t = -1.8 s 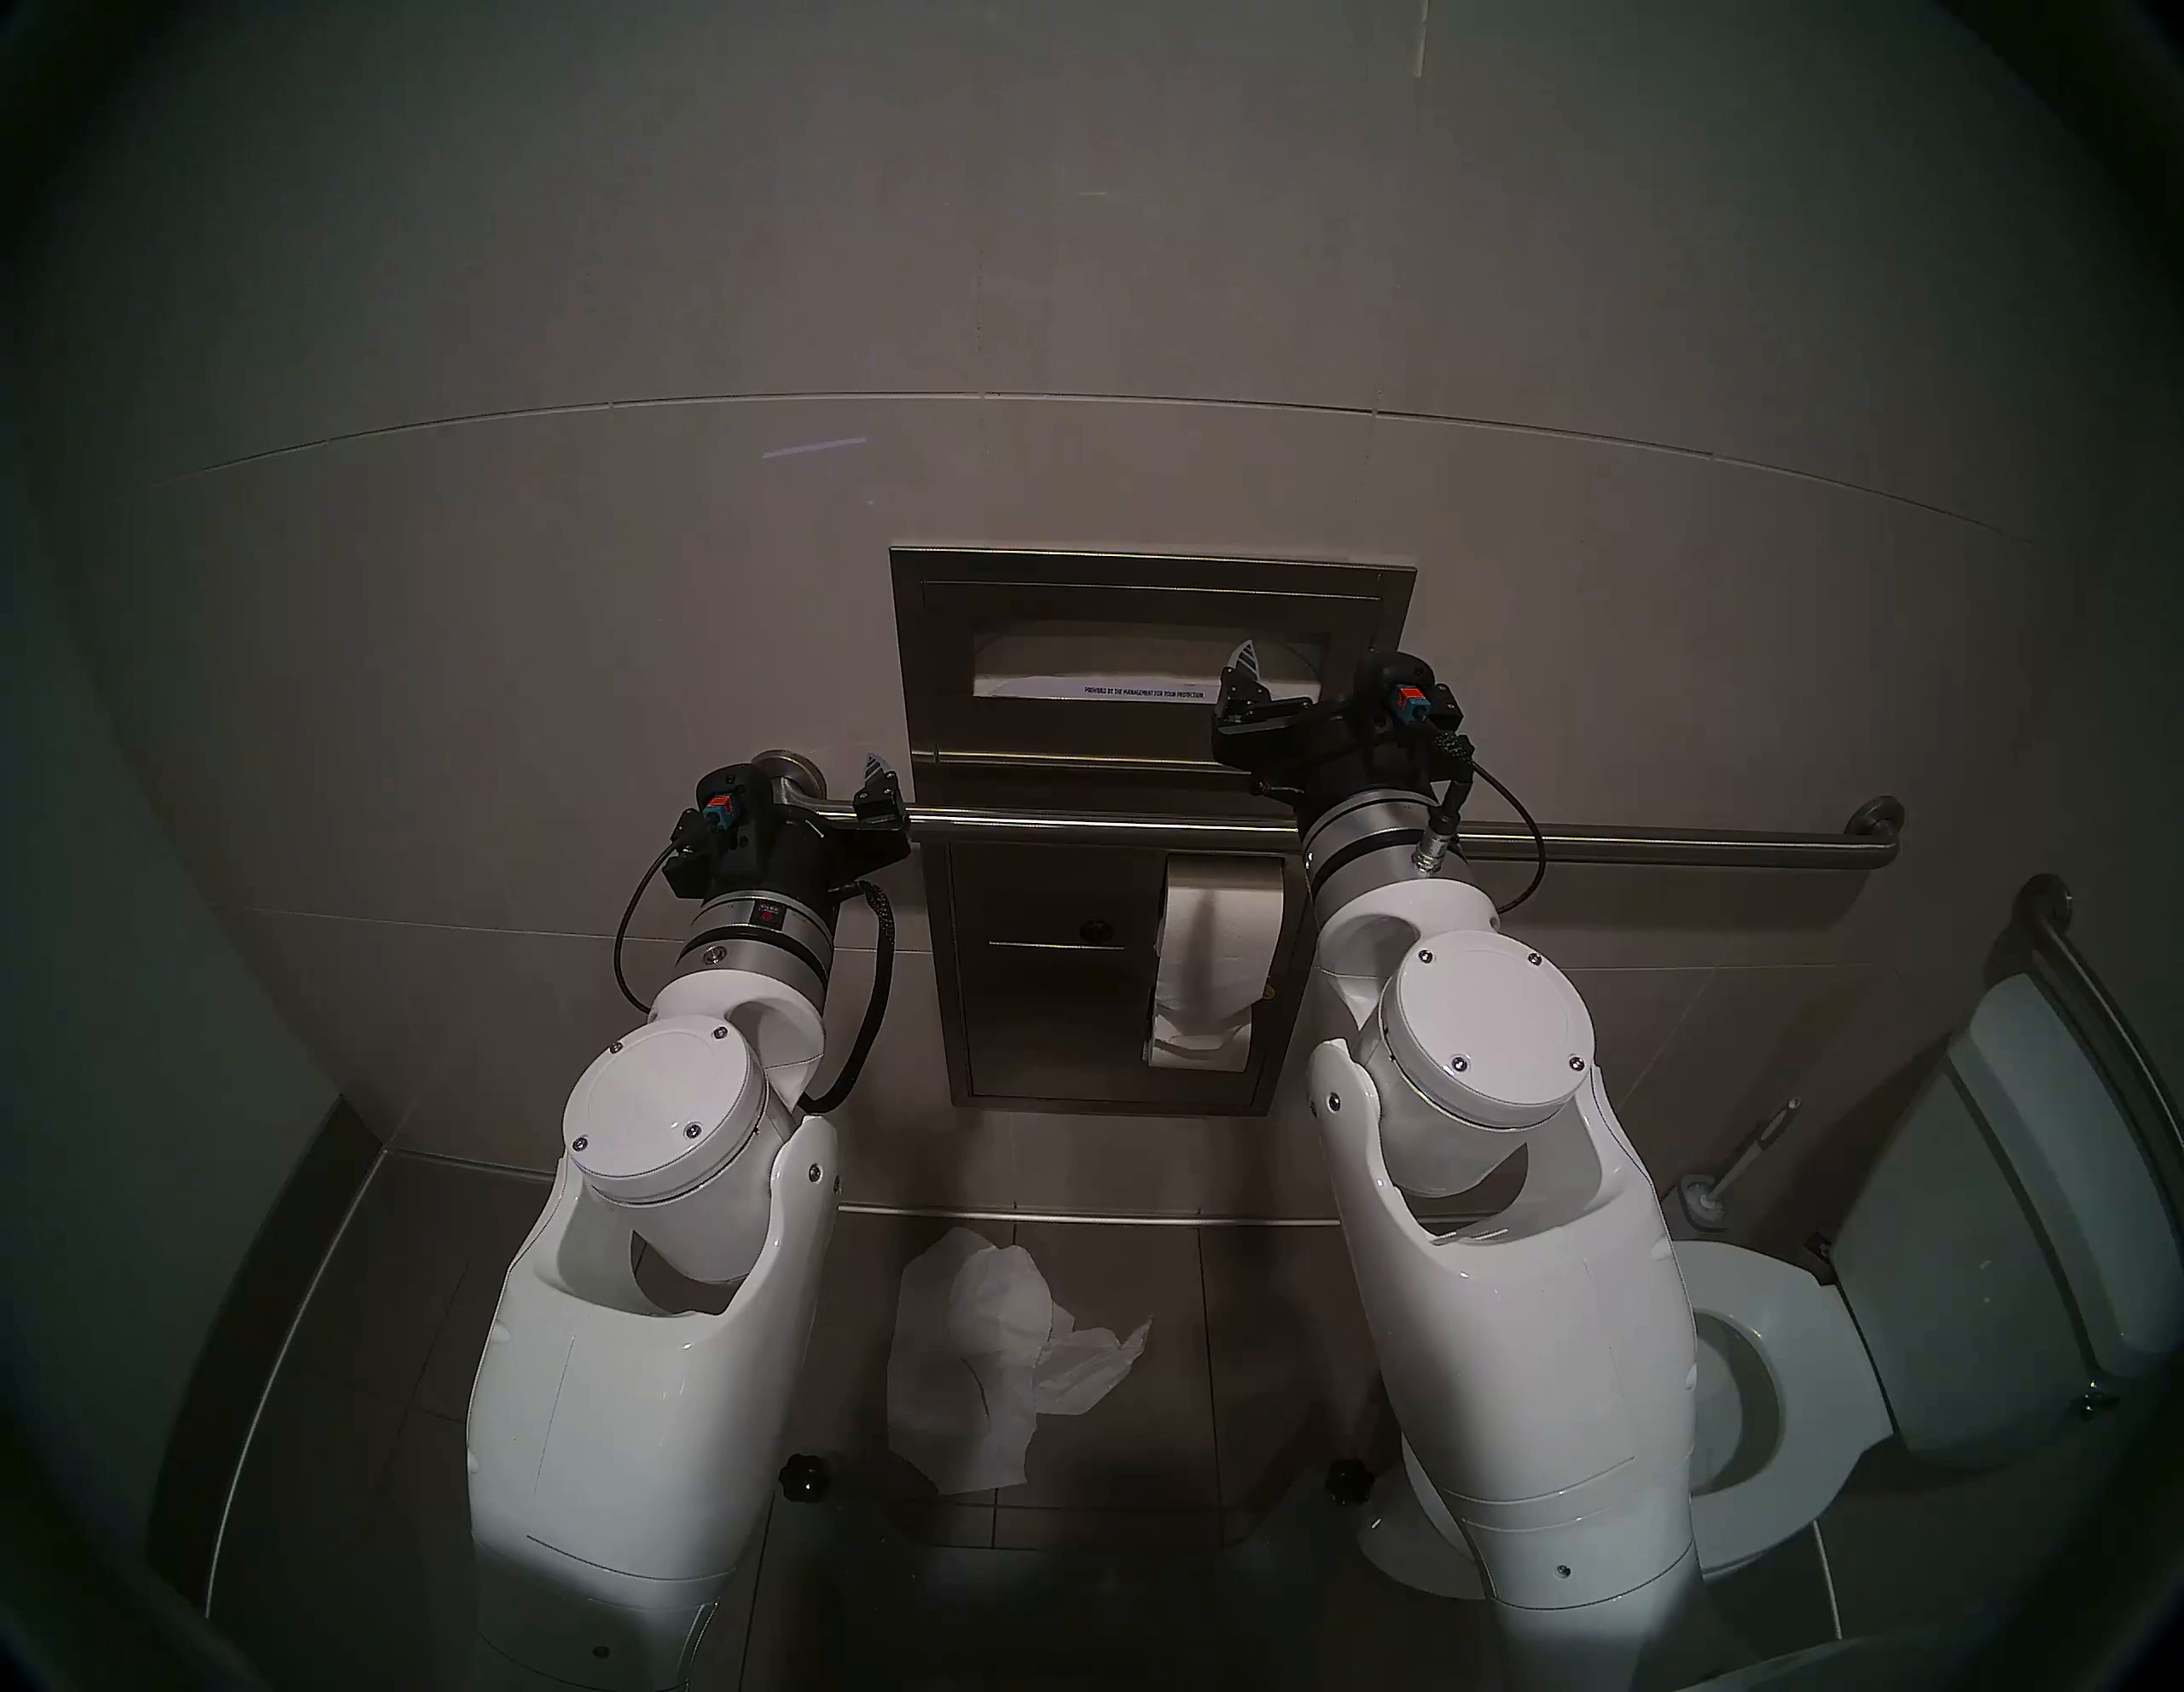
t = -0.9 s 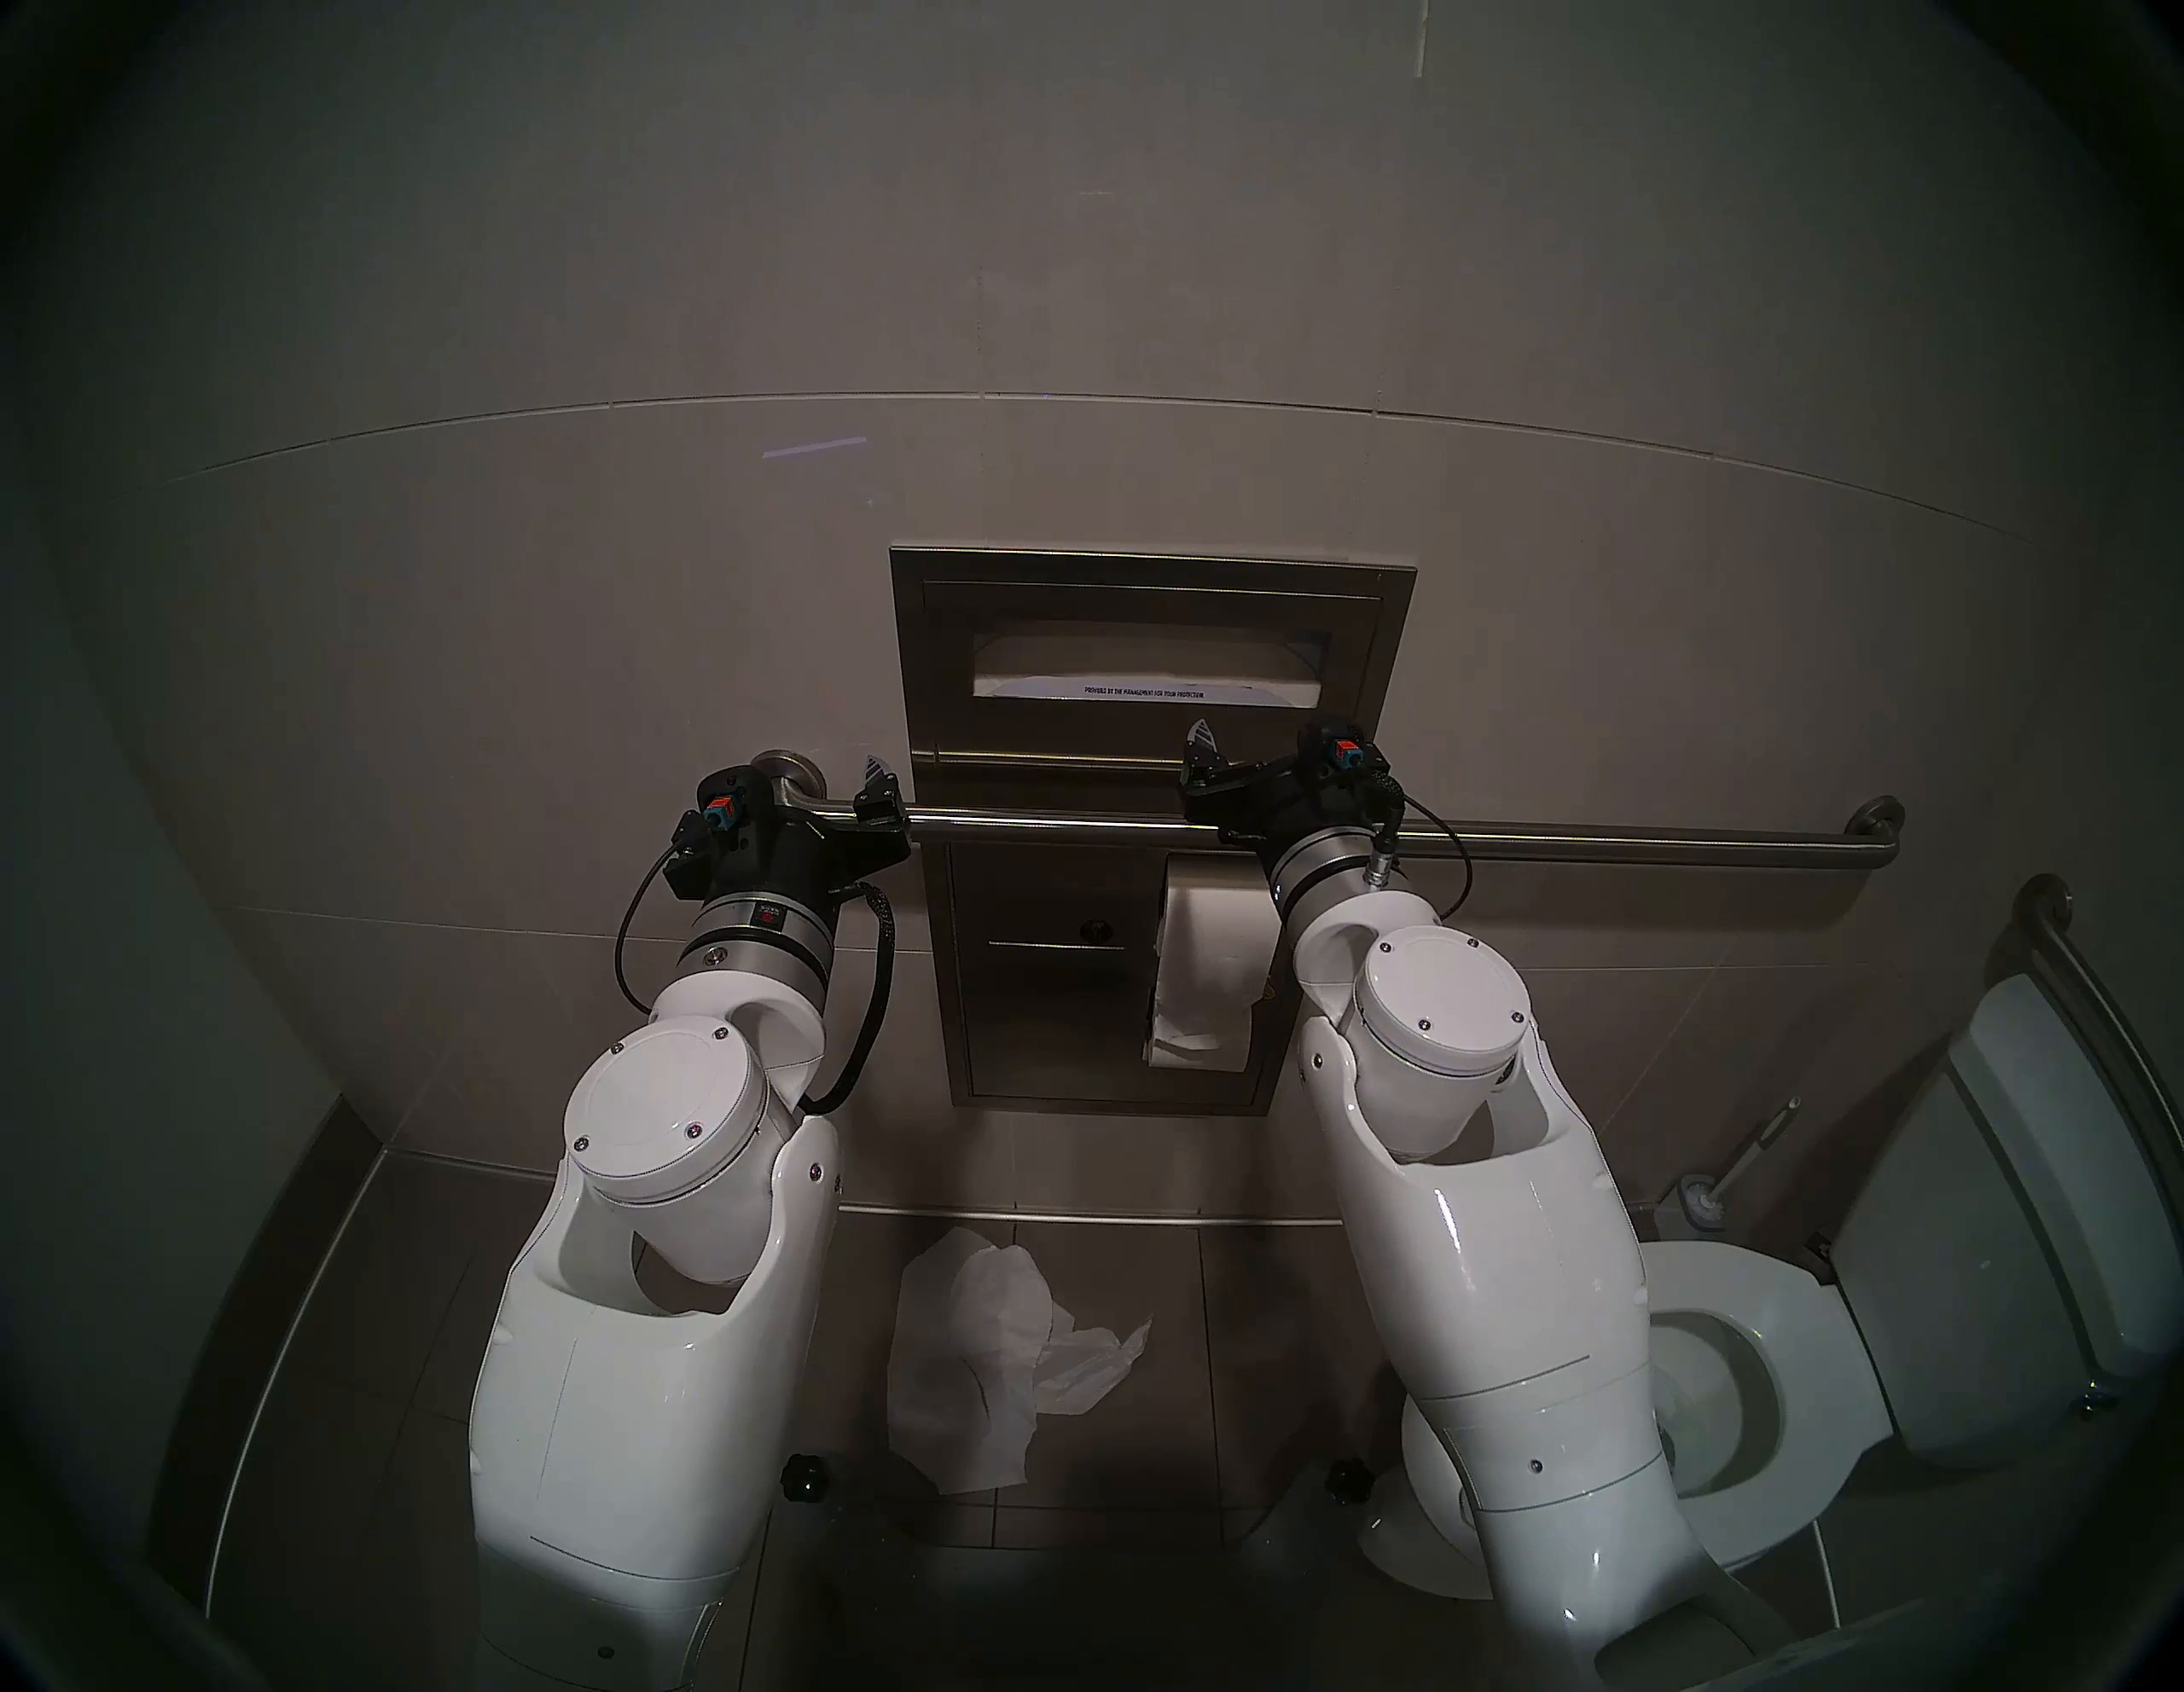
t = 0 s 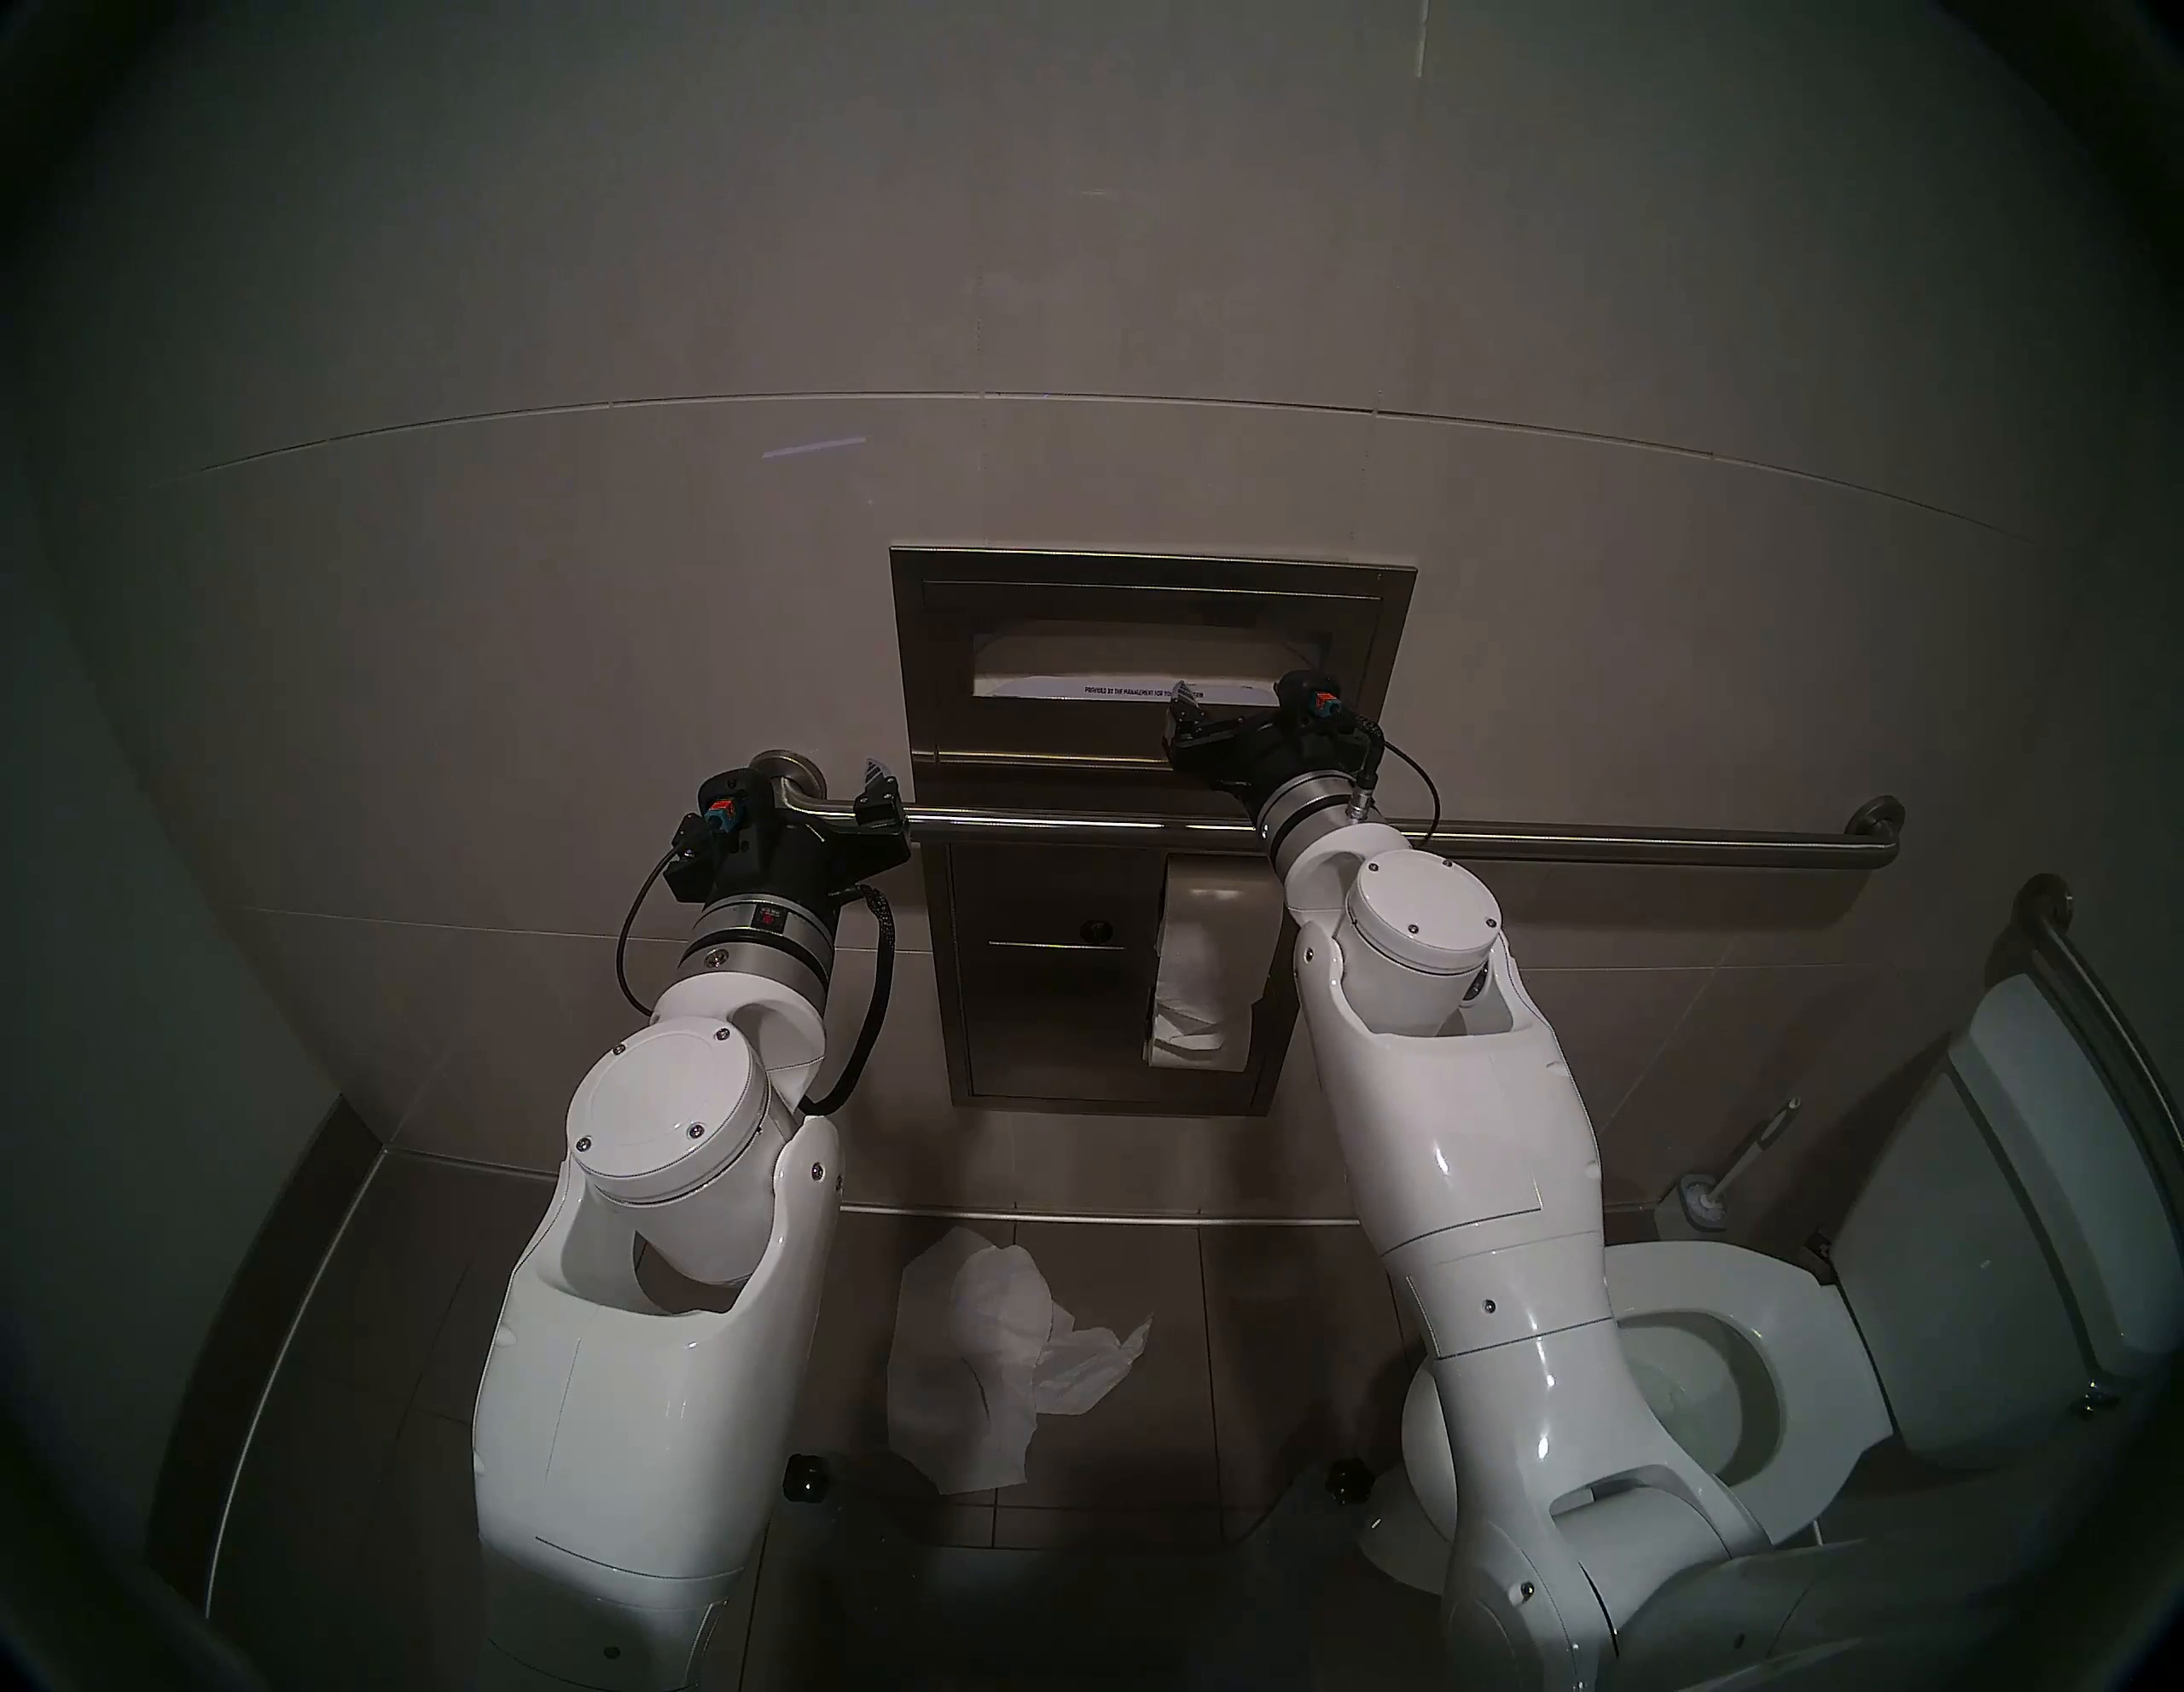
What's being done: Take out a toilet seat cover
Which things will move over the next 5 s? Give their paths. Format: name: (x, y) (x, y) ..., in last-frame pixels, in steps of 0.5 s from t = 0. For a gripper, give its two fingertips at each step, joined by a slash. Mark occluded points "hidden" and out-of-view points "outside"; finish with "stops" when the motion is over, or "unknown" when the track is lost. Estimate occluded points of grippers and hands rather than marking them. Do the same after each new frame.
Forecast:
robot's right gripper: (1289, 709)/(1197, 707) (1276, 670)/(1186, 668) (1277, 667)/(1193, 663) (1281, 680)/(1202, 673) (1288, 663)/(1211, 652) (1287, 661)/(1216, 647) (1303, 657)/(1235, 634) (1252, 645)/(1249, 645) (1276, 668)/(1206, 655) (1241, 657)/(1239, 657) (1206, 673)/(1204, 673)

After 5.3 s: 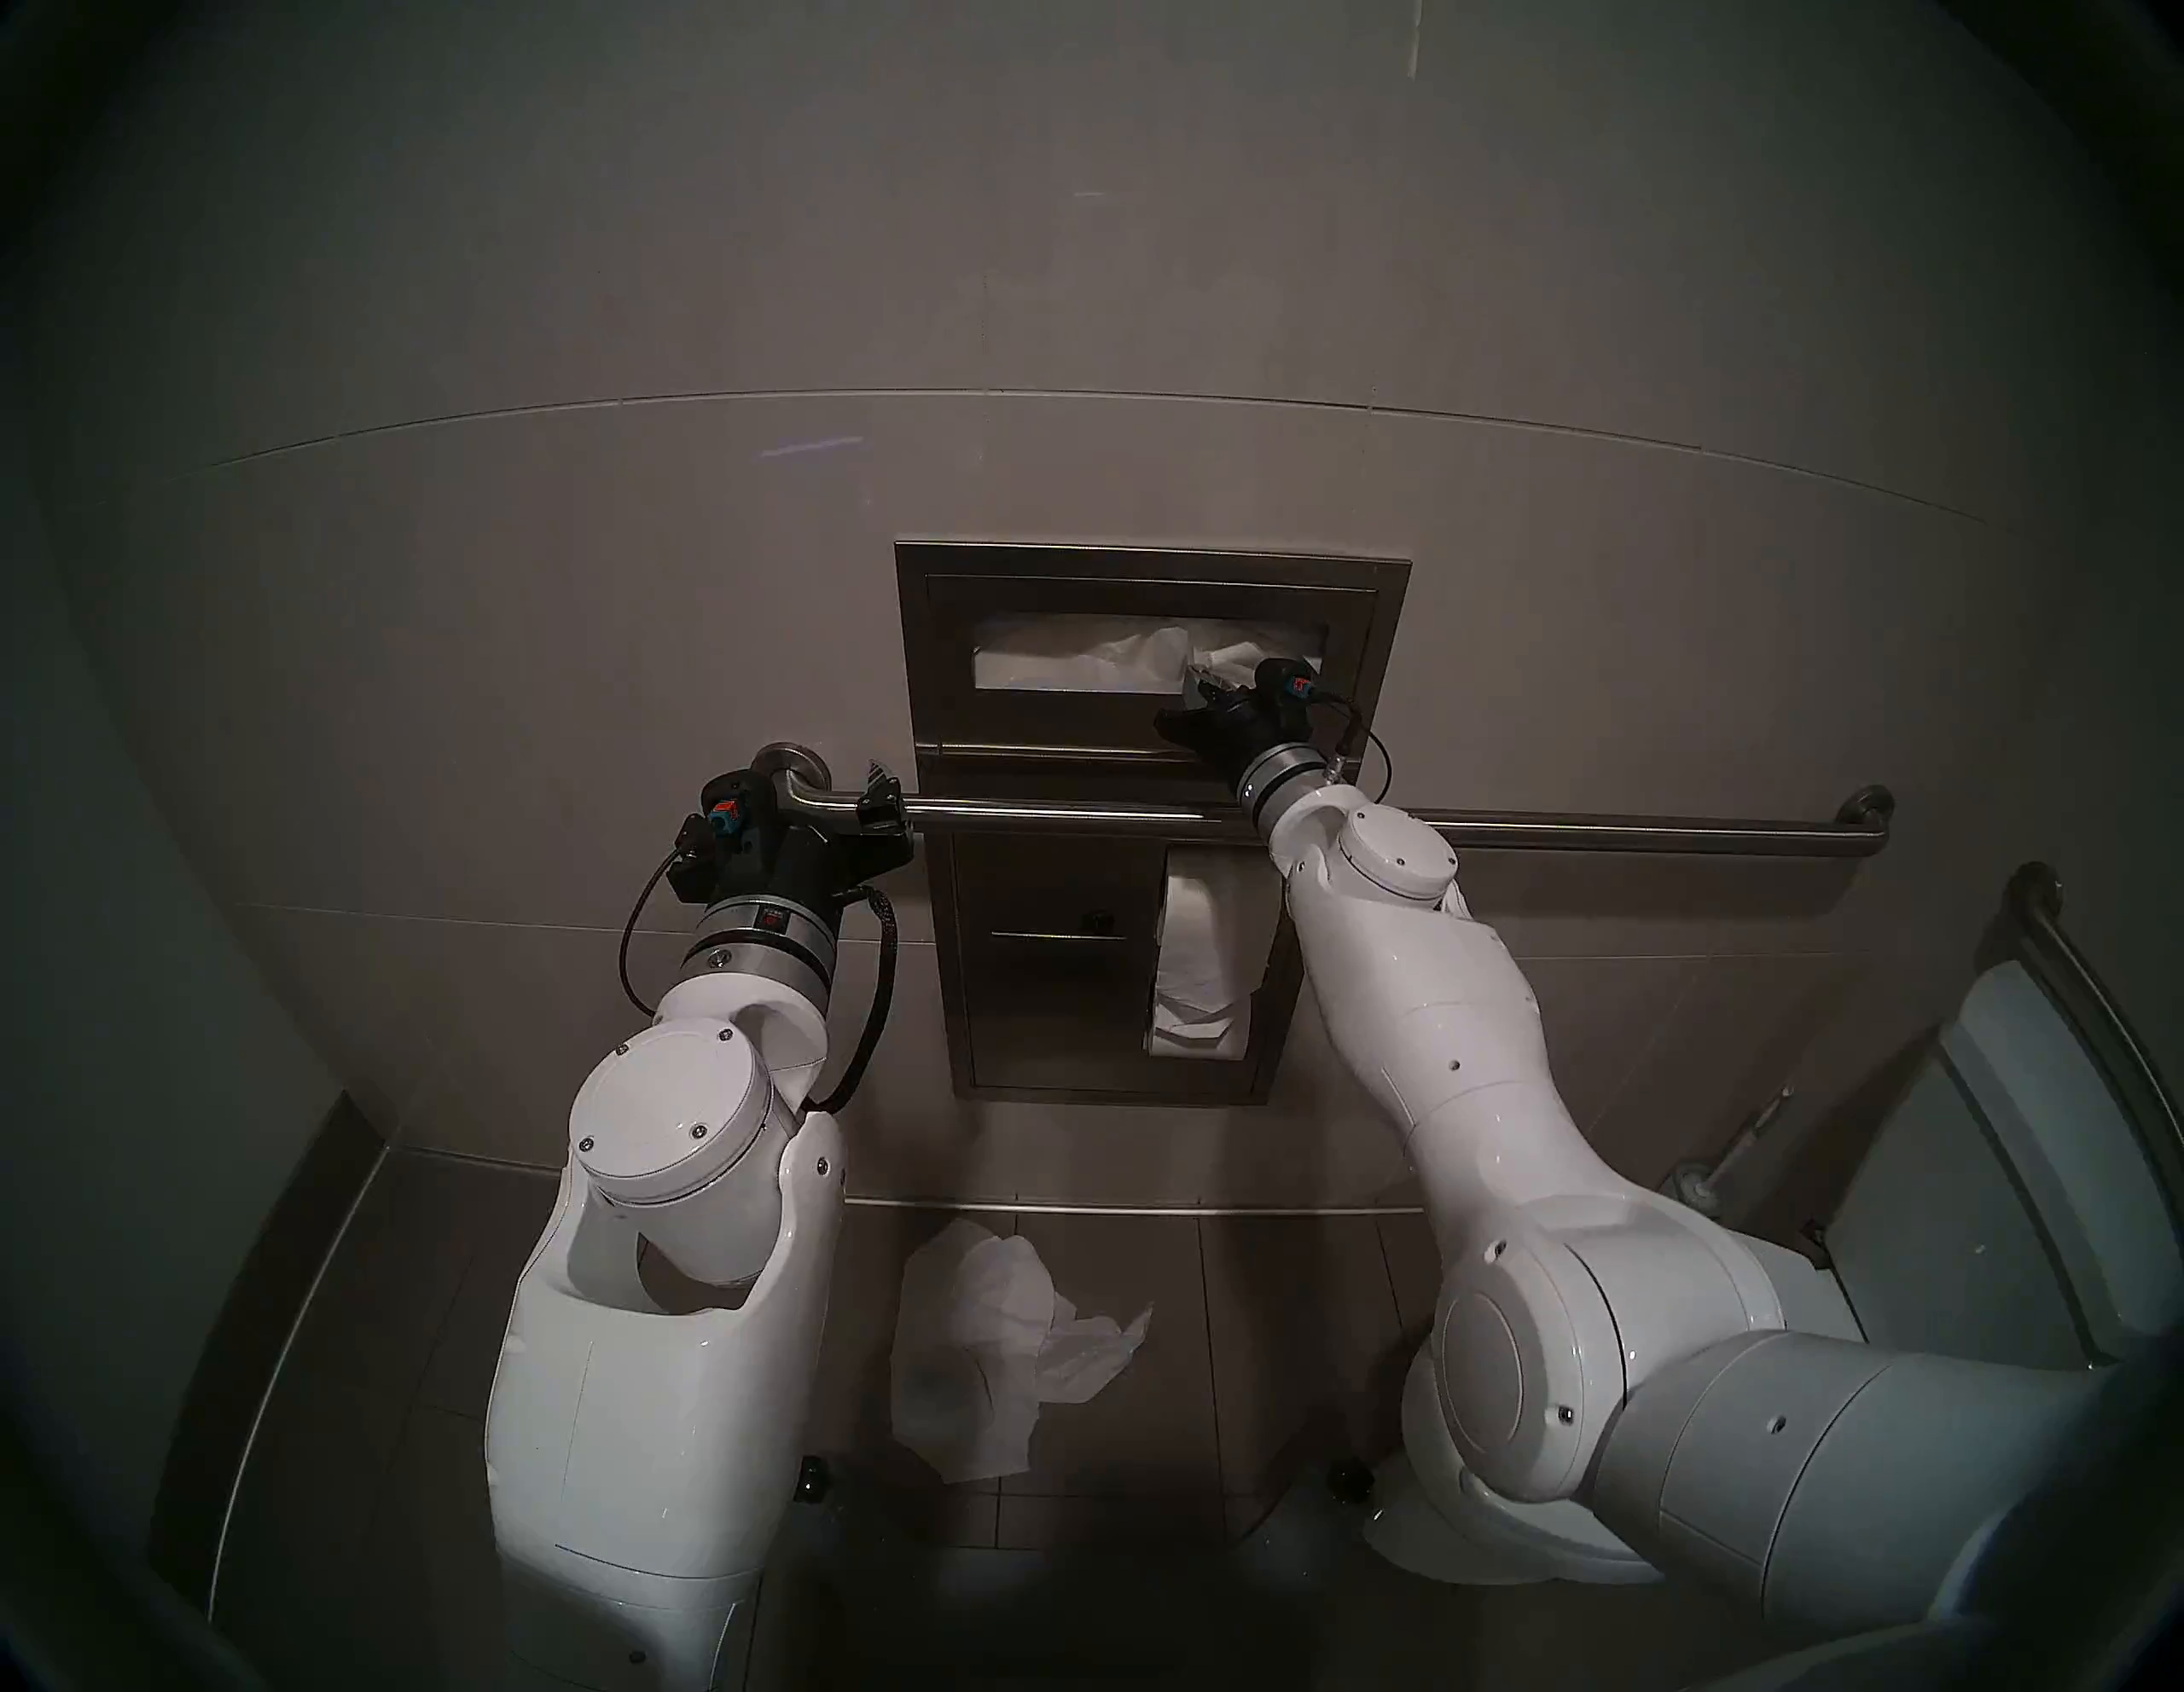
robot's right gripper: (1207, 692)/(1205, 692) (1220, 734)/(1218, 734) (1246, 776)/(1244, 776) (1321, 795)/(1246, 785) (1289, 775)/(1213, 763) (1249, 758)/(1194, 751) (1236, 740)/(1205, 736) (1243, 717)/(1213, 713) (1253, 708)/(1213, 702) (1239, 664)/(1236, 664) (1220, 604)/(1219, 604)

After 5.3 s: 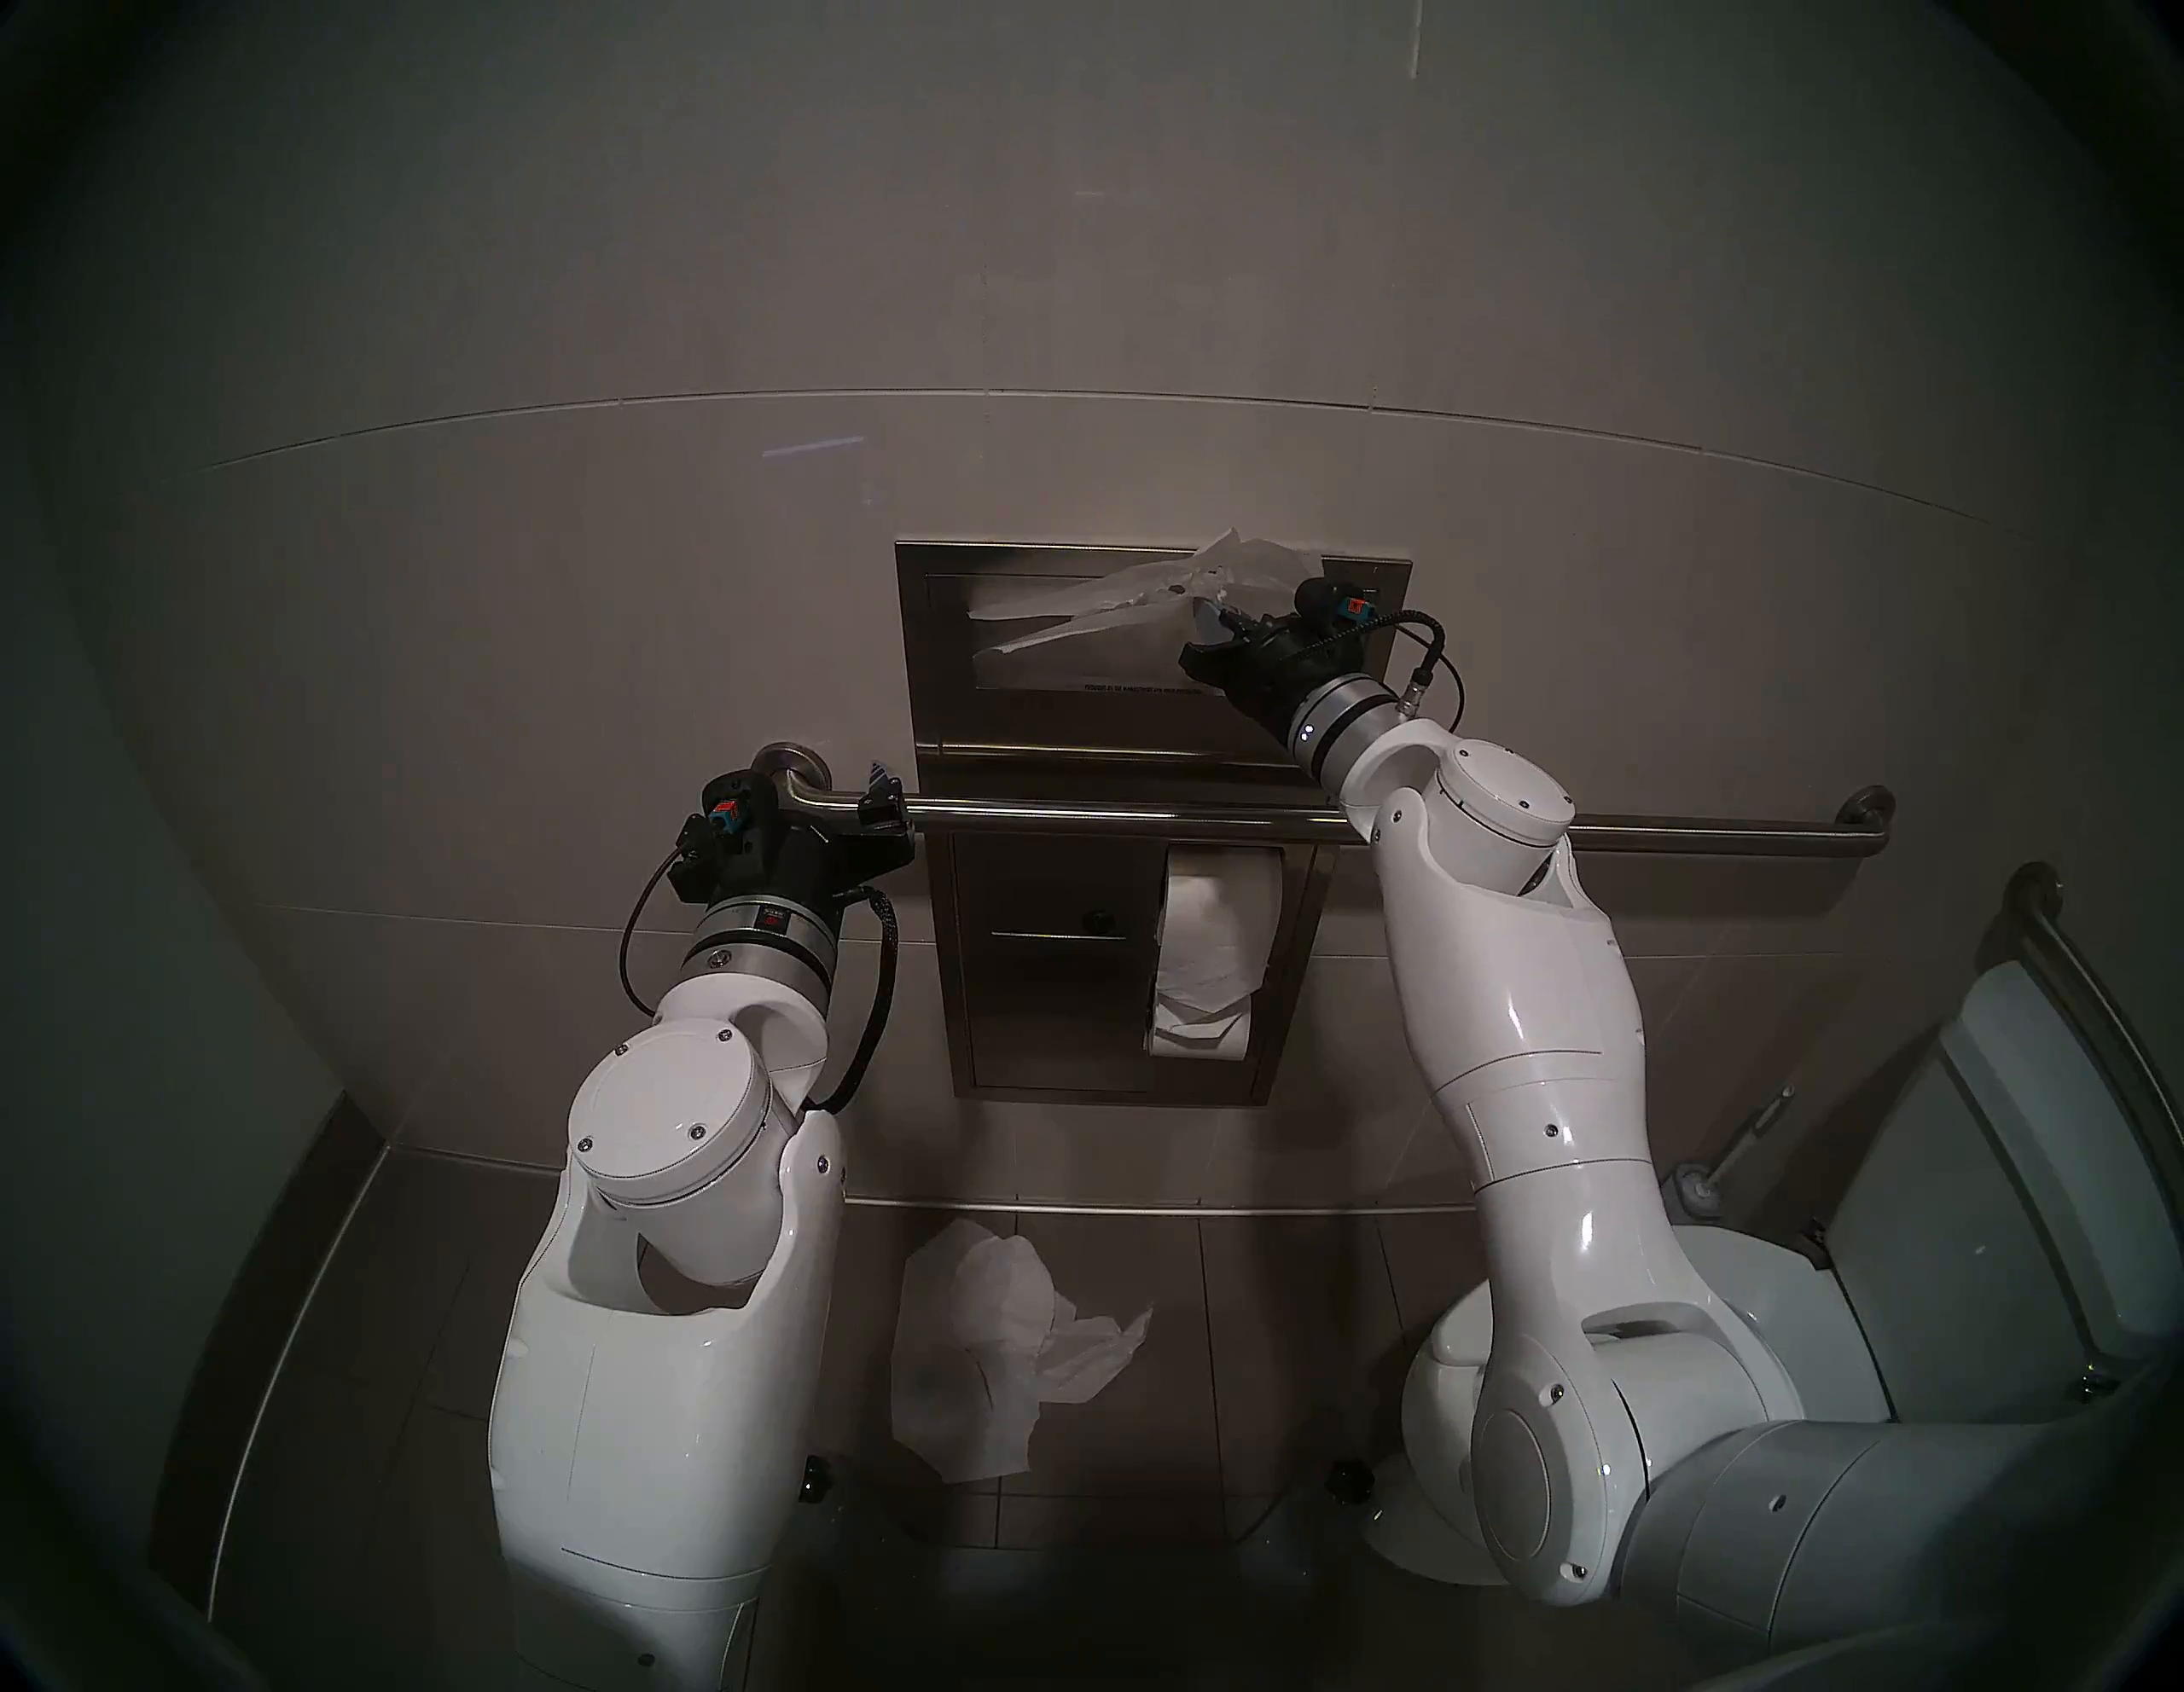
robot's left gripper: (751, 813)/(865, 793) (761, 806)/(876, 789) (853, 763)/(965, 767) (936, 711)/(1046, 716) (947, 722)/(1046, 706) (1009, 679)/(1103, 649) (1038, 660)/(1134, 640) (1055, 659)/(1160, 688) (1041, 739)/(1133, 790) (1037, 687)/(1128, 740) (1063, 689)/(1104, 712)
robot's right gripper: (1226, 623)/(1224, 622) (1244, 656)/(1242, 655) (1237, 634)/(1235, 634) (1241, 614)/(1239, 614) (1260, 606)/(1258, 606) (1235, 615)/(1233, 615) (1265, 619)/(1263, 619) (1273, 632)/(1271, 631) (1269, 632)/(1267, 631) (1271, 627)/(1268, 627) (1284, 620)/(1282, 619)

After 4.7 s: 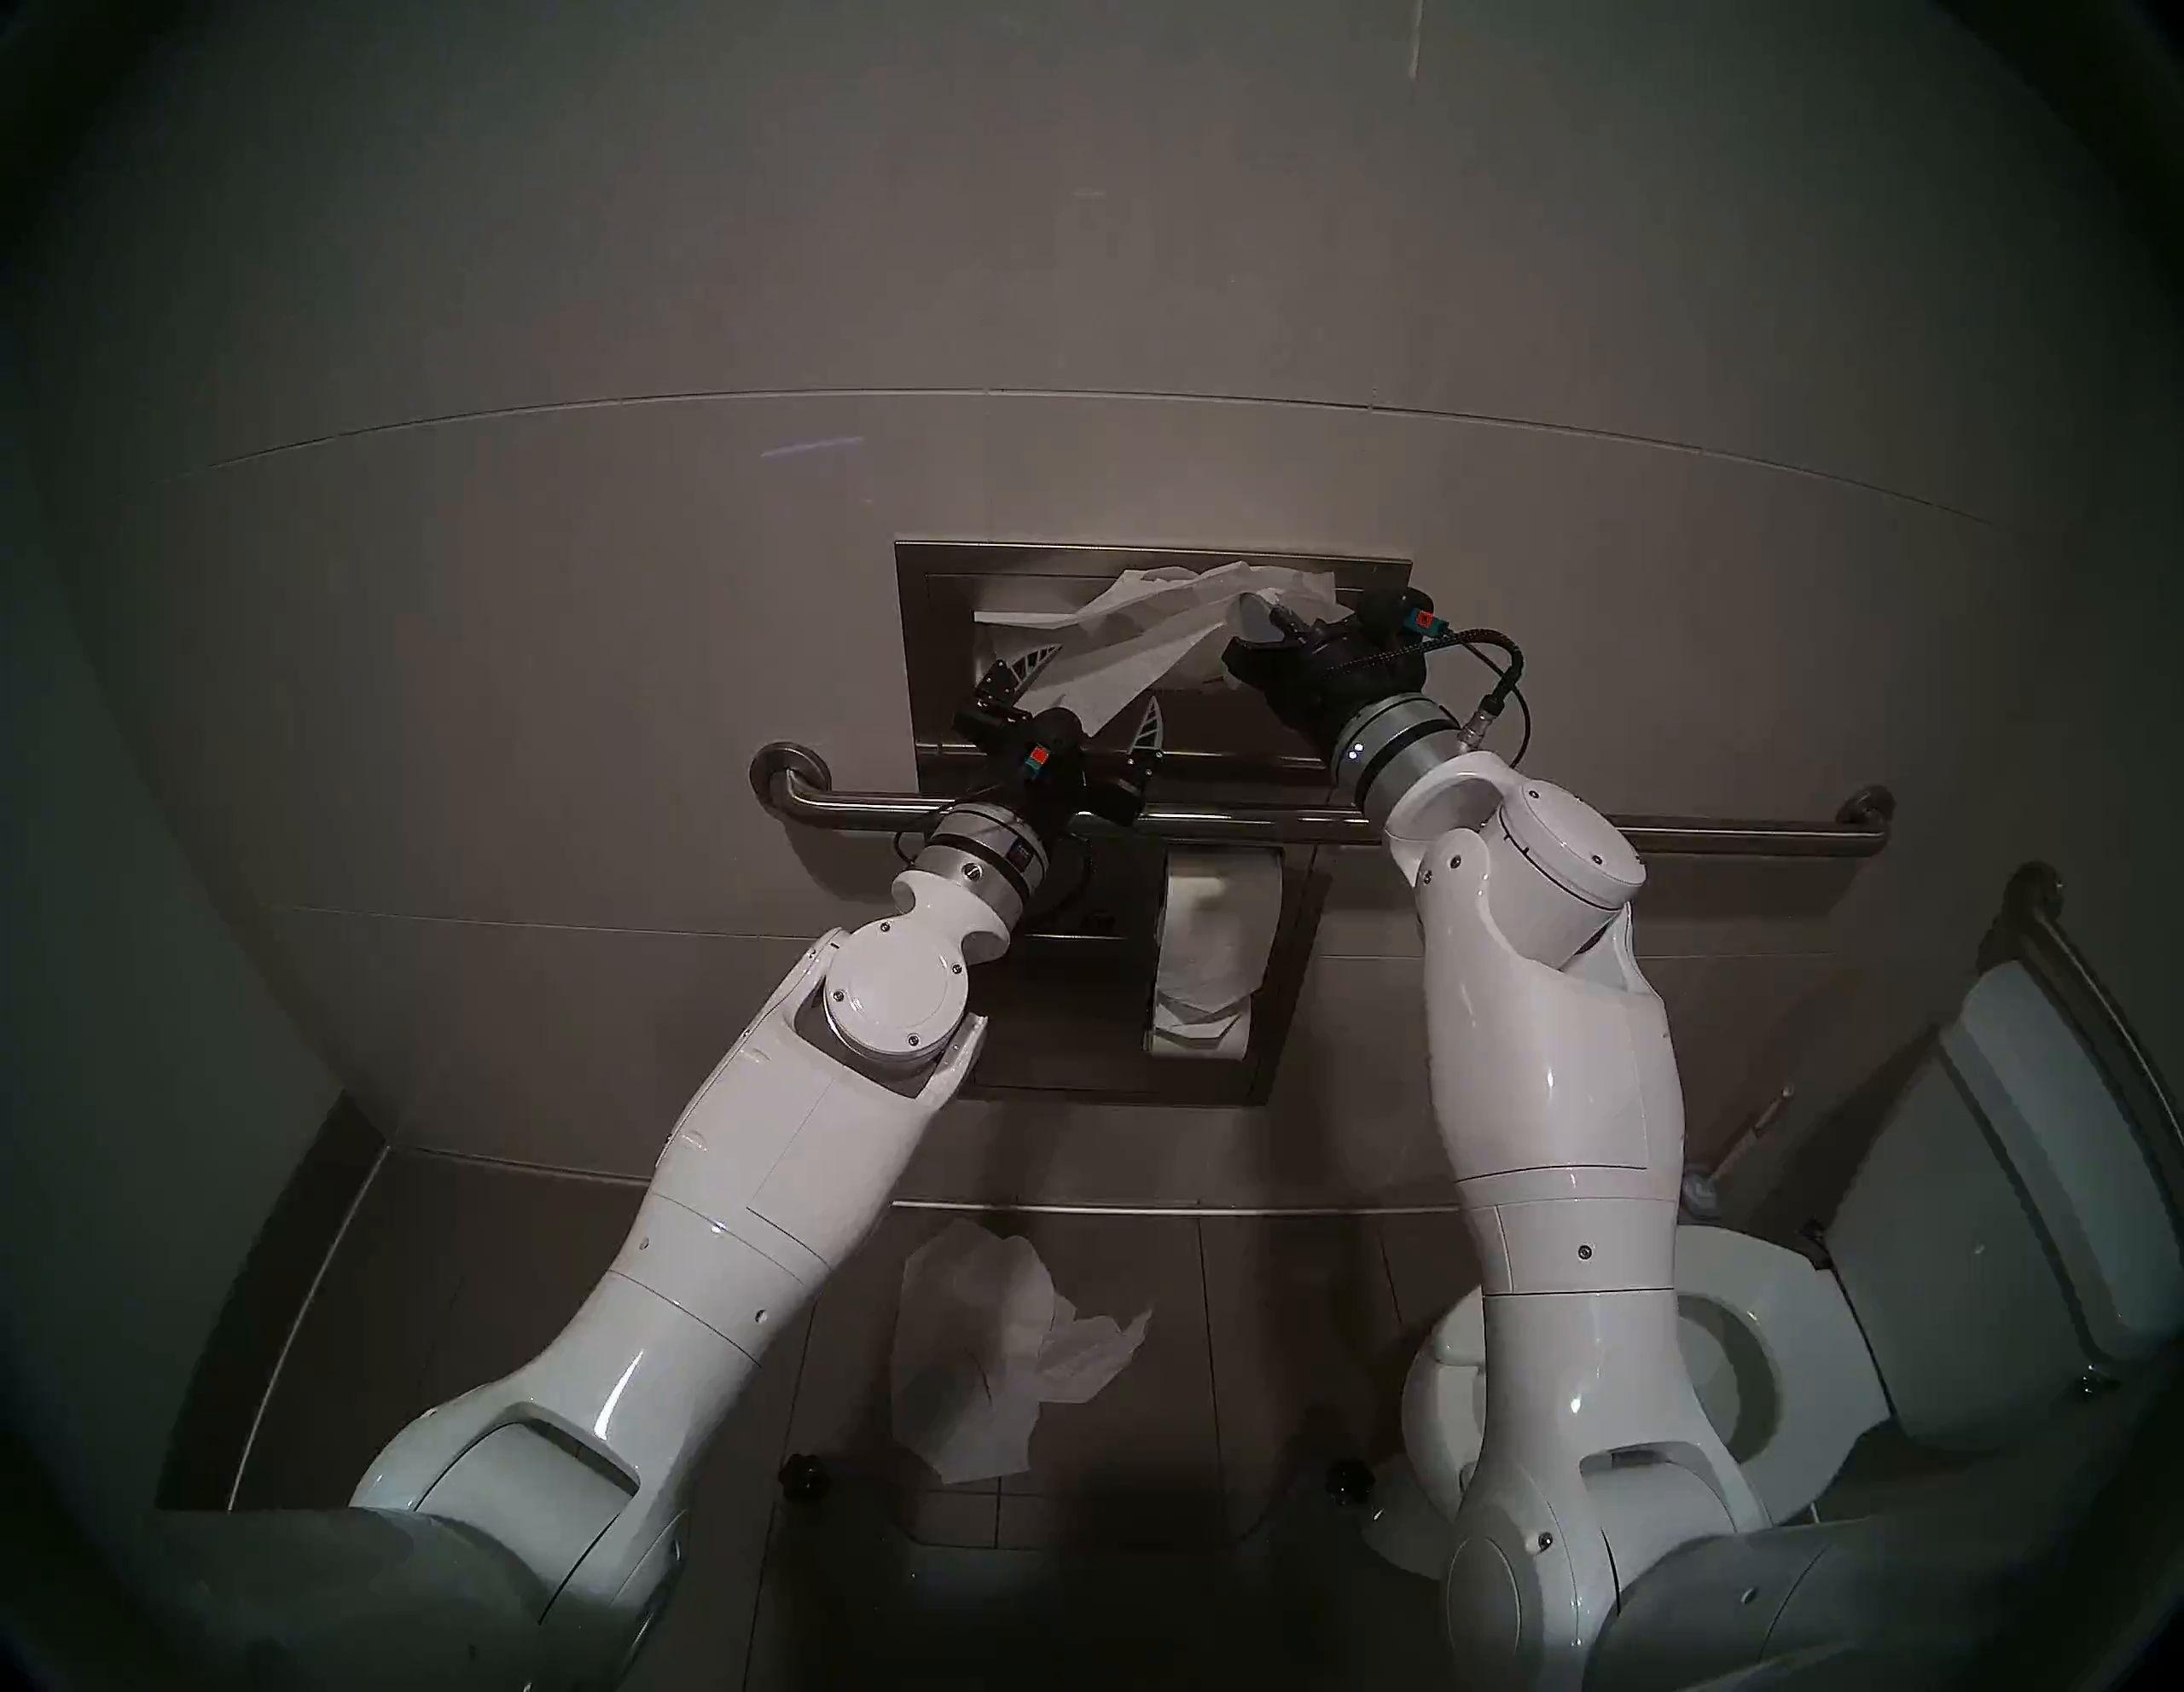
white paper toilet seat cover: (1157, 634) (1157, 634) (1157, 631) (1160, 631) (1160, 628) (1164, 634) (1170, 638) (1132, 643) (1101, 639) (1061, 571) (1031, 561)
robot's left gripper: (1040, 676)/(1132, 729) (1078, 697)/(1082, 700) (1047, 693)/(1138, 747) (1057, 700)/(1121, 738) (1080, 686)/(1127, 713) (1080, 673)/(1083, 675) (1014, 669)/(1017, 671) (973, 614)/(978, 615) (957, 615)/(961, 616) (891, 488)/(896, 488) (868, 447)/(873, 447)
robot's right gripper: (1275, 622)/(1272, 622) (1282, 621)/(1280, 621) (1269, 622)/(1267, 621) (1284, 613)/(1282, 613) (1288, 612)/(1286, 611) (1271, 633)/(1270, 632) (1259, 621)/(1257, 620) (1234, 601)/(1232, 600) (1222, 554)/(1220, 554) (1219, 469)/(1216, 469) (1189, 401)/(1186, 402)

